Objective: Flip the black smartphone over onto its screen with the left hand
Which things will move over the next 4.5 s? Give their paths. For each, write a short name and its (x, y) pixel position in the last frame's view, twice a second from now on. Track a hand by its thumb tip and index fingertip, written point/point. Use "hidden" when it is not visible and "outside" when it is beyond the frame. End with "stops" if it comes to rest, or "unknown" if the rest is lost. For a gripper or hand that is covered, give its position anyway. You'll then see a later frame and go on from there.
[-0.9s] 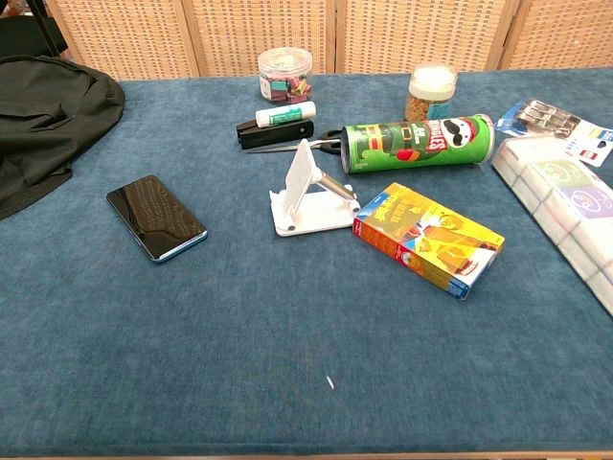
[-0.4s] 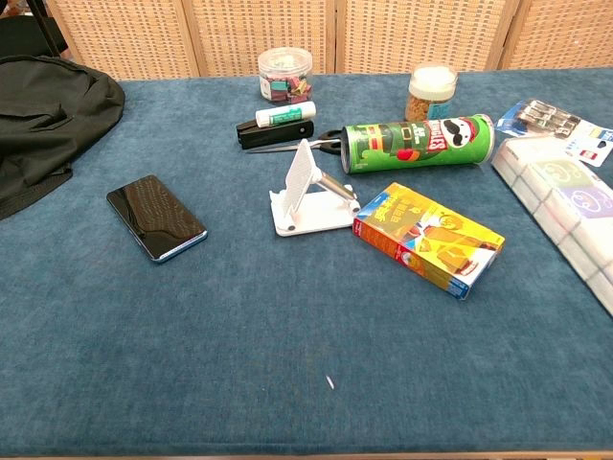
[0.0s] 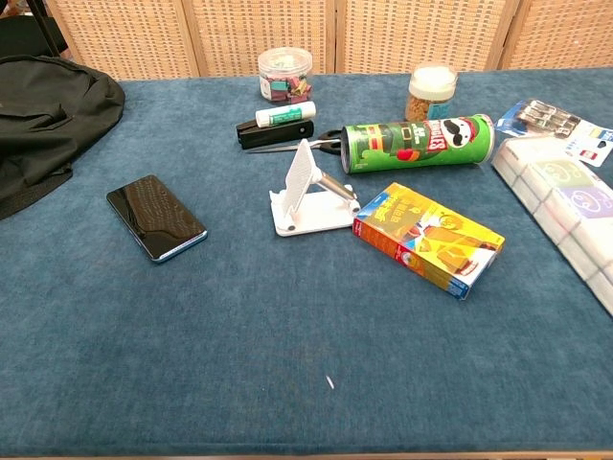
black smartphone with blue back: (156, 218) (156, 218) (156, 218) (156, 218) (156, 218) (152, 218) (155, 196) (179, 200) (185, 203) (185, 203)
five-fingered robot hand: outside (70, 249)/(135, 155) (102, 237)/(158, 166) (122, 238)/(176, 174) (132, 240)/(179, 196) (129, 237)/(174, 199) (133, 187)/(169, 195) (171, 168)/(202, 152) (136, 172)/(181, 72) (30, 172)/(62, 41)

